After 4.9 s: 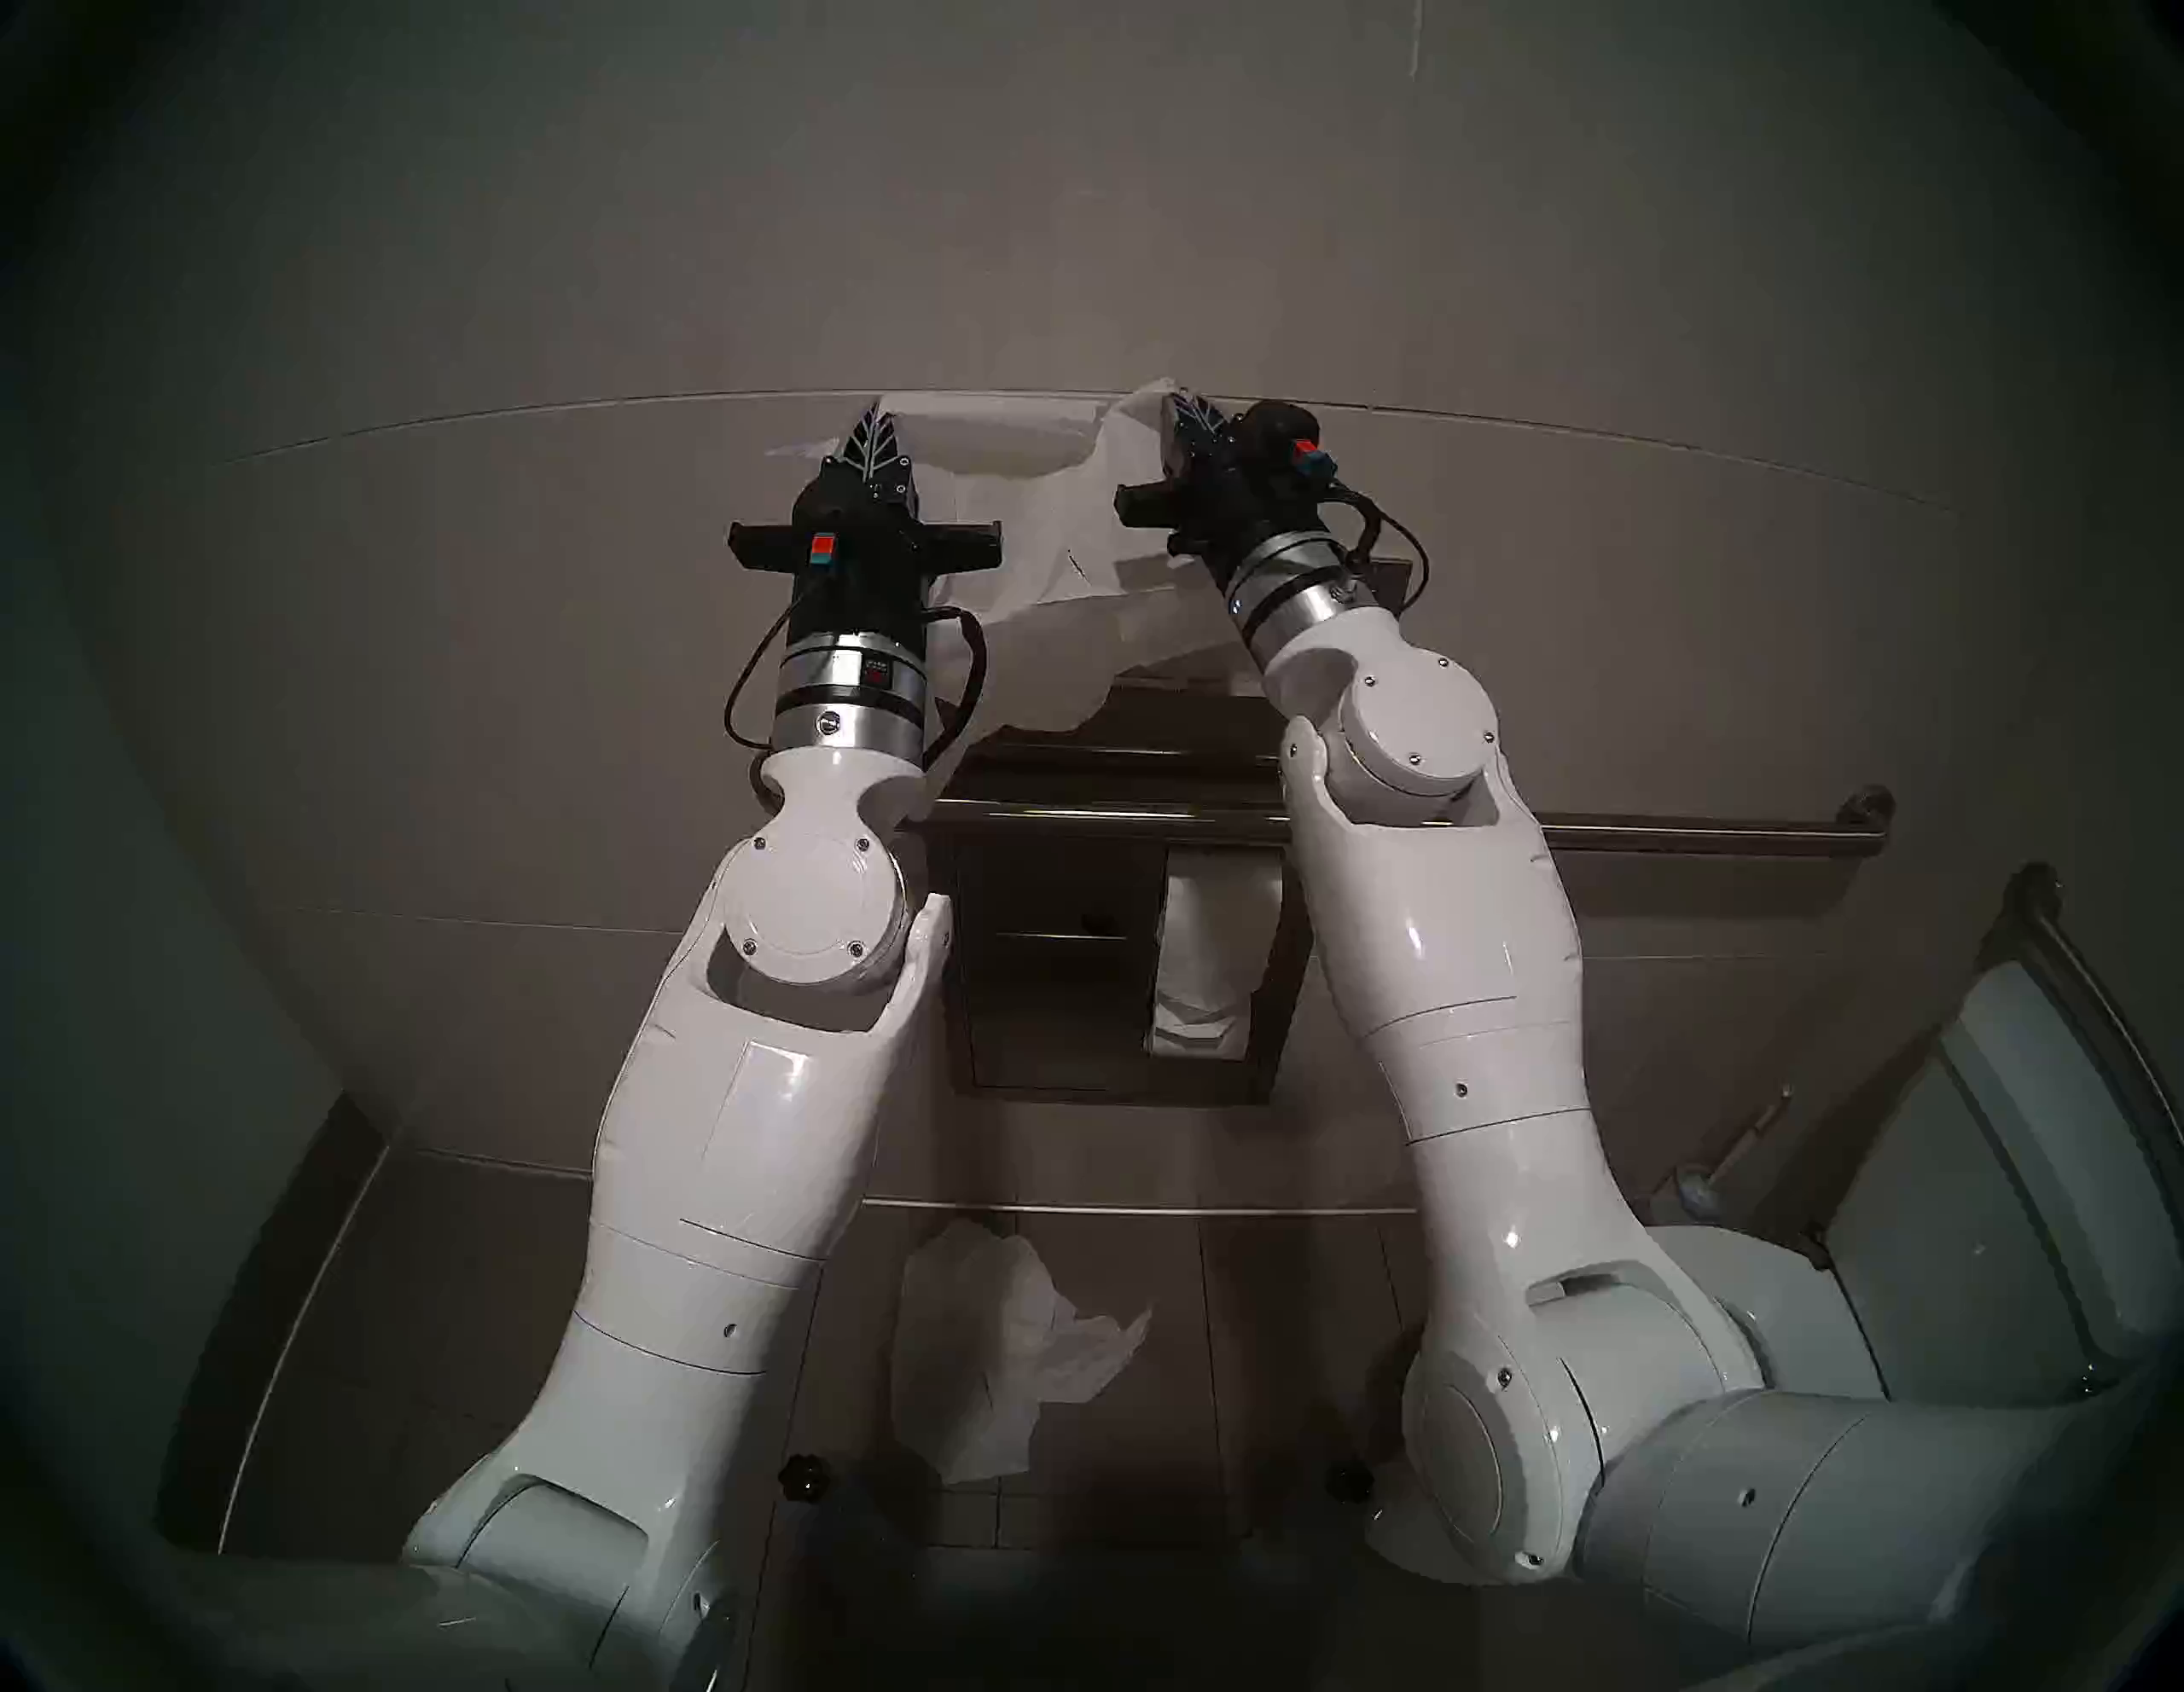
white paper toilet seat cover: (1034, 563) (1015, 539) (1000, 474) (1033, 489) (1060, 591) (1087, 707) (1093, 796) (1098, 855) (1101, 896) (1104, 918) (1081, 955)
robot's left gripper: (874, 450)/(879, 450) (823, 385)/(829, 384) (776, 249)/(782, 248) (870, 302)/(876, 301) (948, 529)/(953, 529) (966, 688)/(971, 688) (972, 781)/(977, 781) (974, 853)/(979, 853) (972, 878)/(977, 878) (942, 864)/(947, 864) (951, 860)/(955, 859)
robot's right gripper: (1194, 419)/(1191, 420) (1183, 332)/(1180, 333) (1190, 286)/(1186, 286) (1228, 293)/(1224, 293) (1267, 403)/(1264, 403) (1281, 584)/(1278, 584) (1295, 656)/(1293, 656) (1338, 724)/(1336, 725) (1345, 777)/(1343, 777) (1333, 748)/(1331, 748) (1338, 728)/(1316, 730)

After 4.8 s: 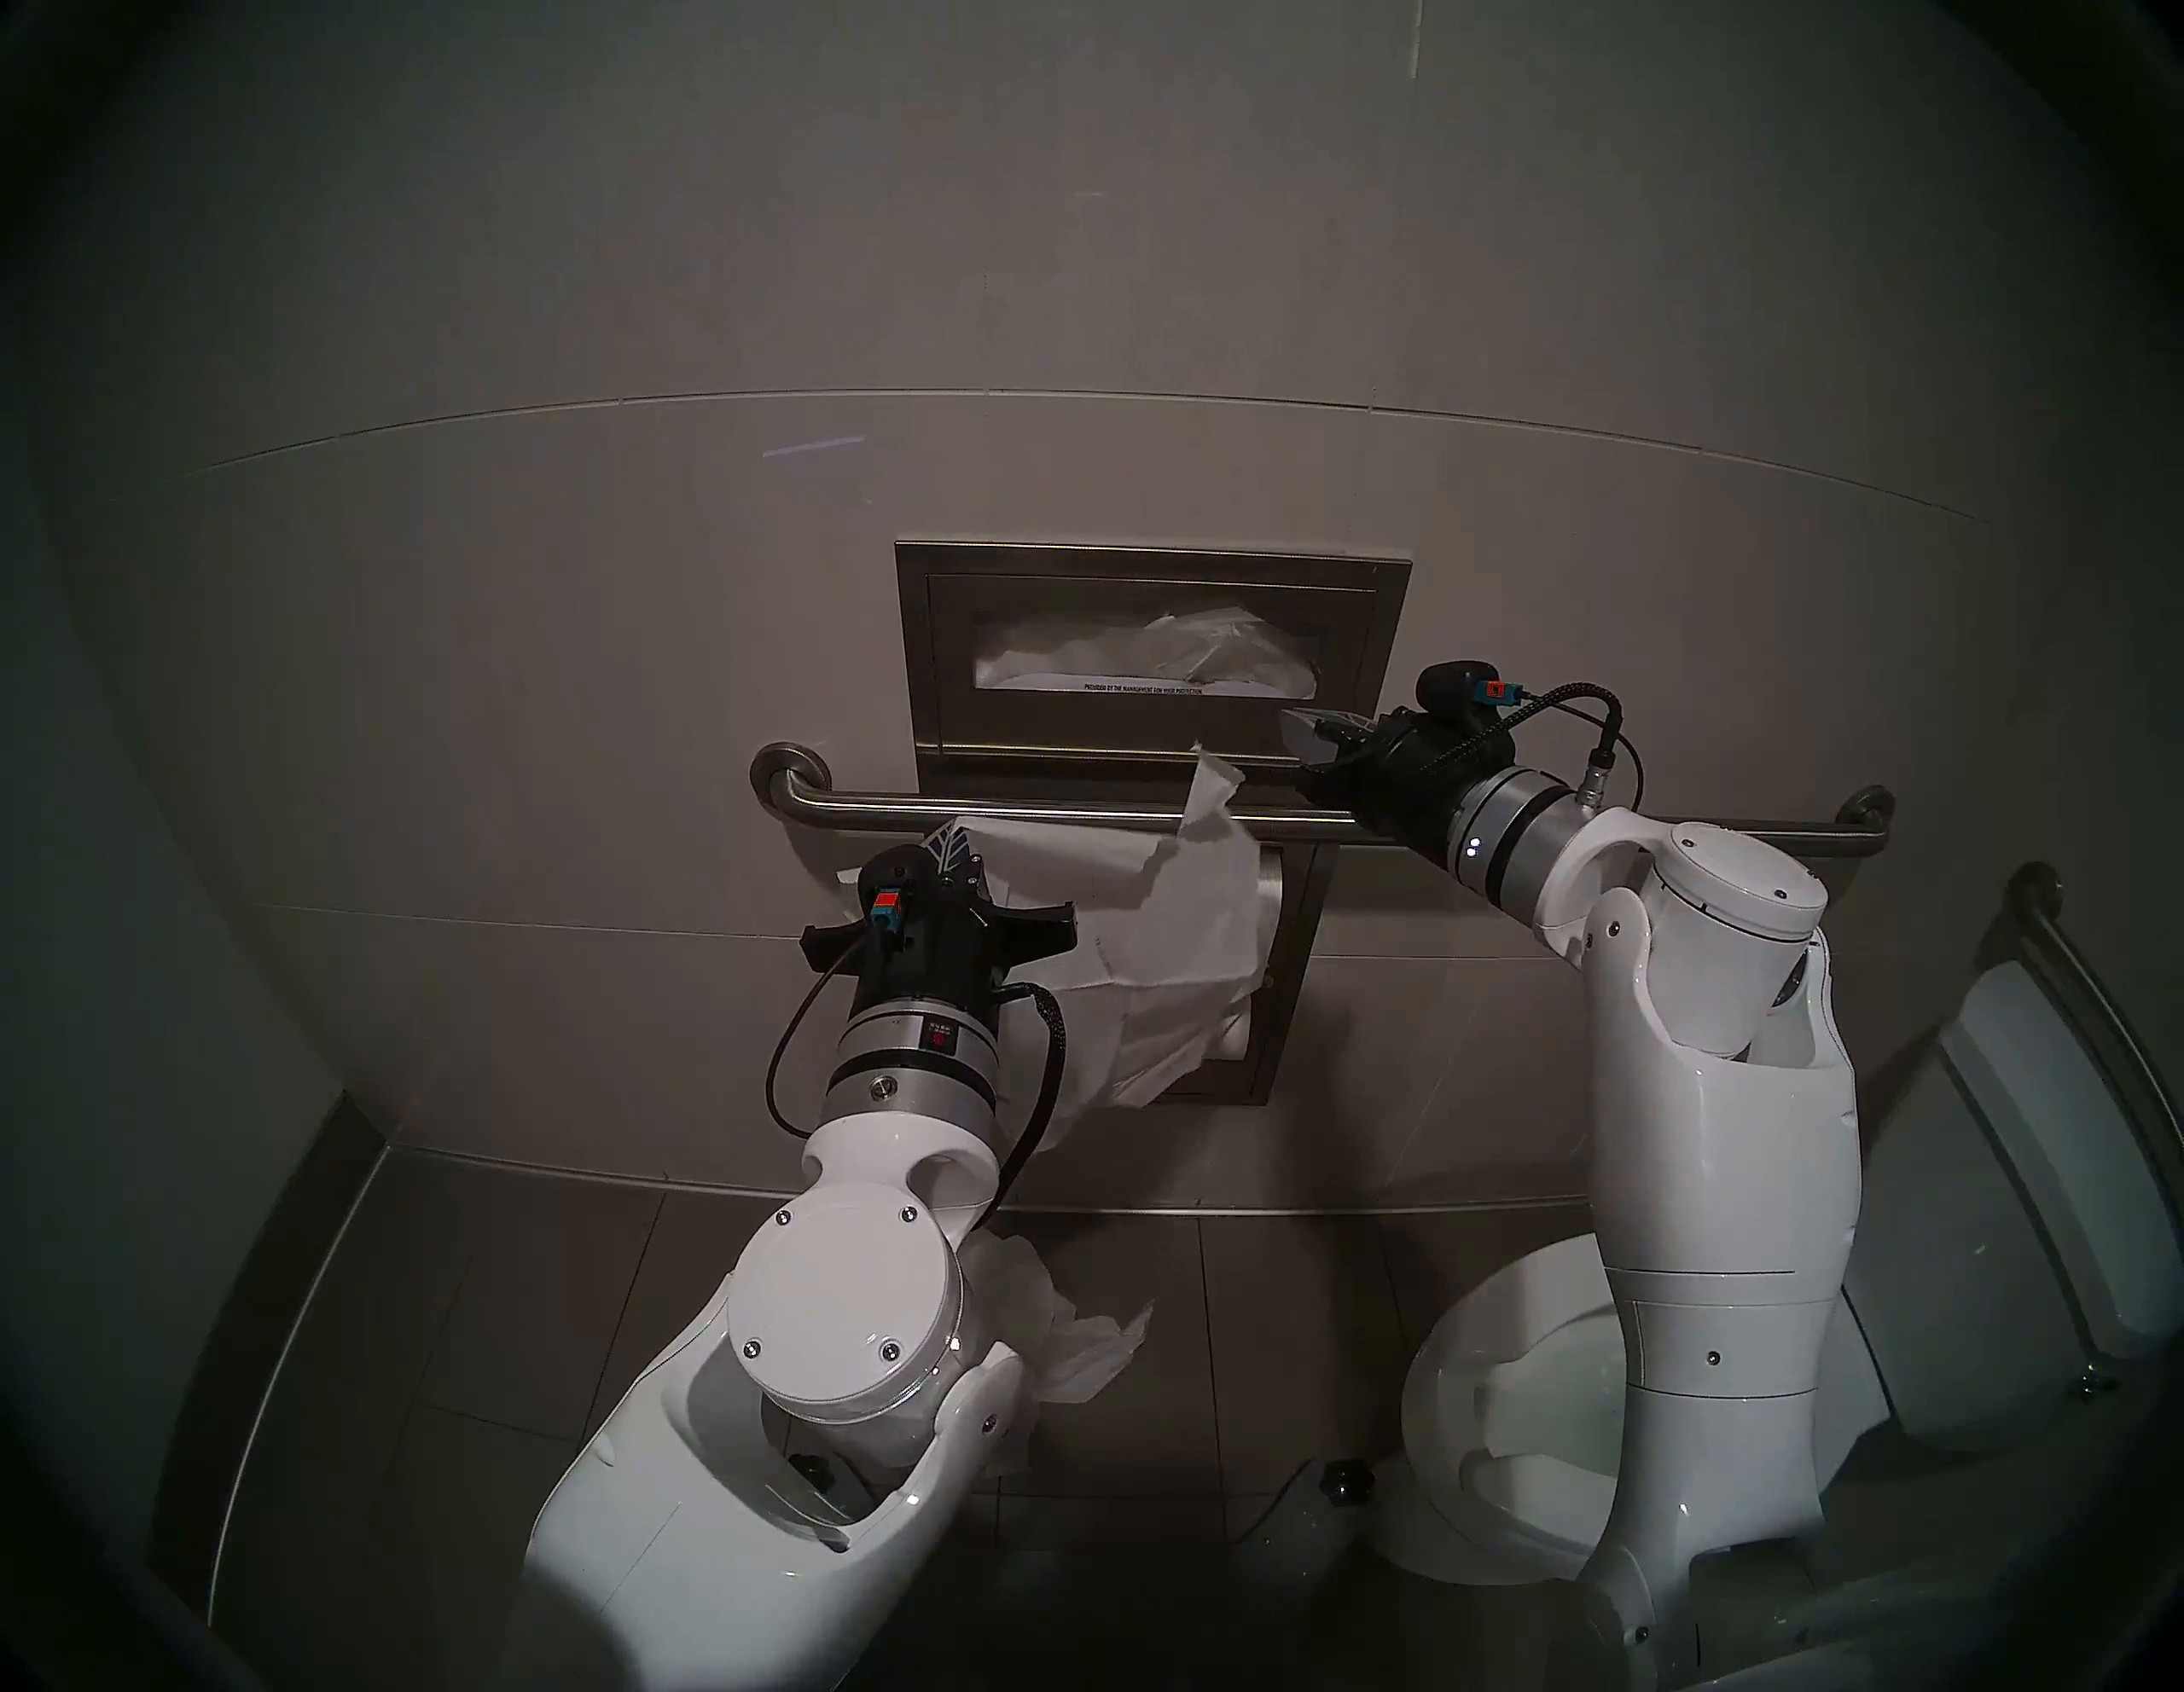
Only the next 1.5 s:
white paper toilet seat cover: (1085, 945) (1075, 969) (1075, 1170) (1177, 1395)
robot's left gripper: (949, 863)/(954, 862) (950, 855)/(955, 855) (887, 858)/(1016, 850) (887, 858)/(1017, 849)

